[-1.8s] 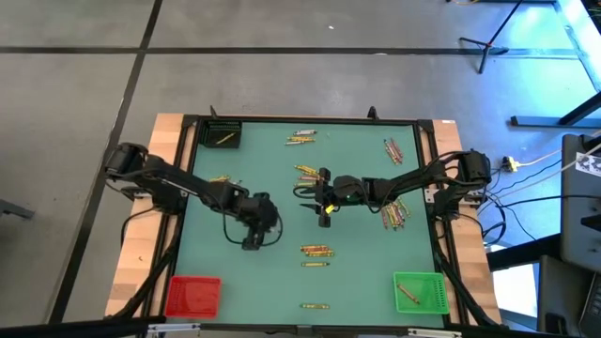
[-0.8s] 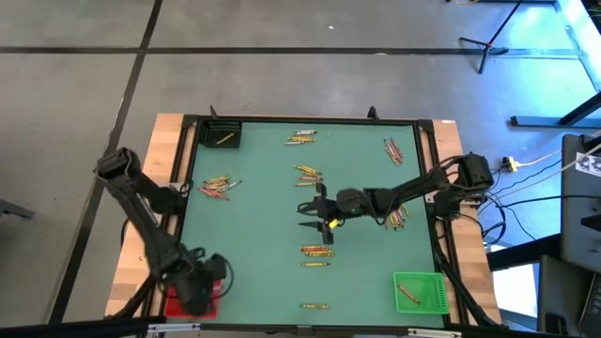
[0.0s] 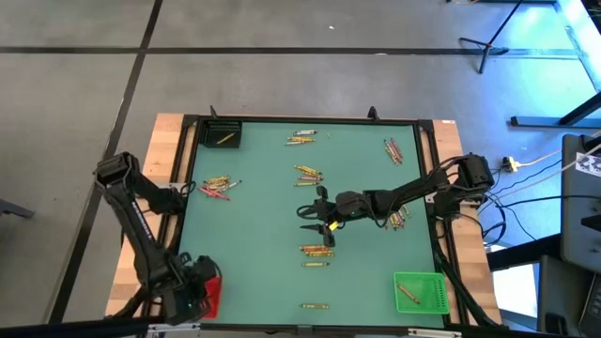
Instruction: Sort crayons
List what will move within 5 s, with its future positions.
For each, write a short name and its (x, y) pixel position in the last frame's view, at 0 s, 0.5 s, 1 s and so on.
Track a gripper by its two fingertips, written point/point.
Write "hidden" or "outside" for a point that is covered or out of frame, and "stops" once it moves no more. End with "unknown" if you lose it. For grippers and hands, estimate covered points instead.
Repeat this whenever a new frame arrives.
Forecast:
robot's left gripper: (205, 286)/(207, 293) (253, 258)/(254, 265) (278, 249)/(278, 257) (285, 232)/(285, 239) (290, 229)/(291, 236) (292, 224)/(292, 230) (292, 224)/(292, 231) (292, 224)/(292, 231) (293, 221)/(294, 227) (308, 215)/(309, 224) (312, 211)/(313, 221)
robot's right gripper: (300, 227)/(299, 216) (308, 217)/(309, 206) (349, 182)/(354, 173) (377, 162)/(385, 157) (387, 157)/(395, 153) (387, 163)/(394, 158) (389, 162)/(390, 161) (388, 159)/(388, 159) (361, 170)/(361, 169) (328, 199)/(328, 198) (313, 216)/(313, 215)

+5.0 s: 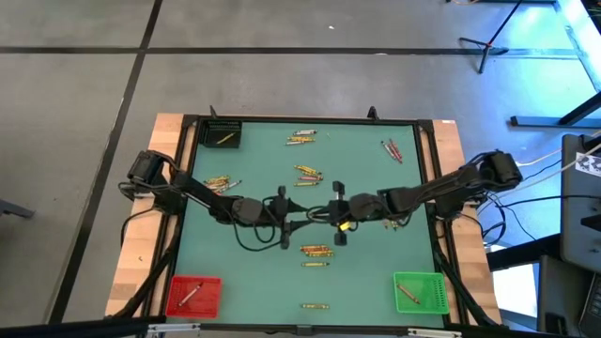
robot's left gripper: (312, 211)/(313, 221) (312, 214)/(312, 215) (304, 210)/(304, 210) (264, 171)/(264, 171) (231, 134)/(232, 135) (218, 125)/(219, 126) (231, 131)/(235, 136) (268, 182)/(269, 188) (271, 207)/(272, 213) (276, 218)/(277, 225) (285, 209)/(286, 216)
robot's right gripper: (313, 216)/(313, 215) (309, 218)/(309, 217) (316, 222)/(316, 216) (328, 226)/(328, 219) (326, 226)/(326, 220) (326, 226)/(326, 220) (326, 226)/(326, 220) (328, 218)/(328, 212) (335, 191)/(337, 185) (355, 163)/(358, 159) (378, 146)/(382, 143)

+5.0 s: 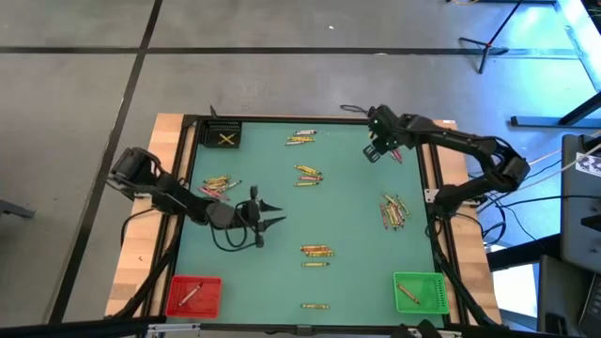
robot's left gripper: (285, 209)/(286, 216) (288, 203)/(289, 210) (288, 206)/(289, 212) (288, 205)/(289, 212) (288, 205)/(289, 212) (290, 197)/(292, 207) (301, 196)/(303, 207) (303, 199)/(305, 209) (305, 205)/(306, 215) (305, 210)/(305, 210) (288, 222)/(288, 223)
robot's right gripper: (378, 146)/(382, 143) (381, 142)/(386, 140) (379, 146)/(383, 144) (379, 153)/(382, 151) (379, 151)/(379, 151) (354, 156)/(354, 155) (321, 182)/(321, 181) (307, 203)/(307, 202) (295, 209)/(295, 209) (296, 213)/(296, 210) (313, 245)/(308, 232)

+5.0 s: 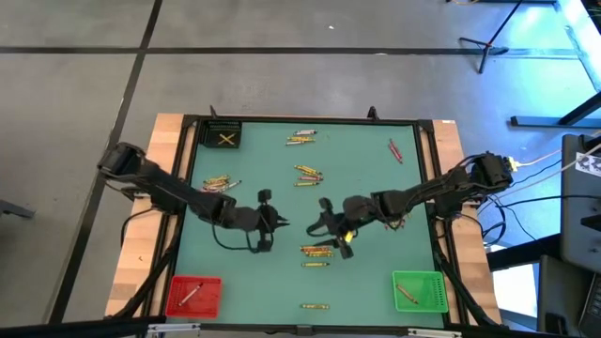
robot's left gripper: (288, 222)/(288, 223) (248, 258)/(248, 259) (206, 297)/(206, 298) (196, 297)/(198, 301) (237, 279)/(238, 285) (270, 264)/(270, 271) (284, 240)/(284, 246) (290, 220)/(290, 226) (287, 207)/(288, 213) stops
robot's right gripper: (313, 245)/(308, 232) (310, 247)/(305, 234) (311, 248)/(305, 236) (310, 251)/(305, 238) (307, 248)/(302, 235) (314, 219)/(314, 206) (349, 176)/(354, 166) (380, 154)/(389, 147) (386, 154)/(395, 149) (386, 157)/(395, 152) (389, 158)/(393, 155)

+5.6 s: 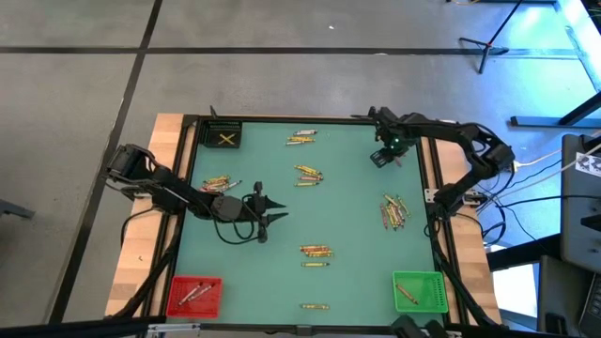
red crayon: (394, 157) (394, 157) (392, 158) (390, 159) (387, 161) (382, 163) (378, 165) (380, 171) hidden hidden hidden
robot's right gripper: (386, 160)/(392, 156) (388, 161)/(397, 155) (389, 162)/(395, 157) (389, 162)/(391, 160) (384, 164)/(384, 164) (372, 167)/(376, 163) (374, 168)/(374, 167) (378, 175)/(378, 175) (386, 203)/(387, 202) (399, 247)/(399, 246) (417, 291)/(418, 291)

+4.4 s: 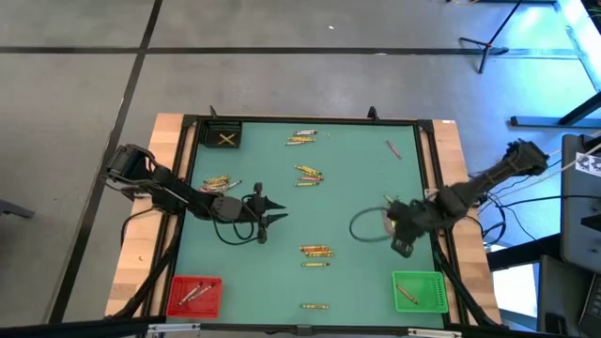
robot's right gripper: (395, 238)/(396, 237) (414, 286)/(415, 285) (417, 293)/(422, 289) (393, 249)/(397, 244) (386, 204)/(396, 195) (386, 169)/(397, 162) (387, 151)/(396, 146) (386, 150)/(395, 145) (388, 150)/(396, 147) (386, 151)/(394, 148) (385, 146)/(393, 143)

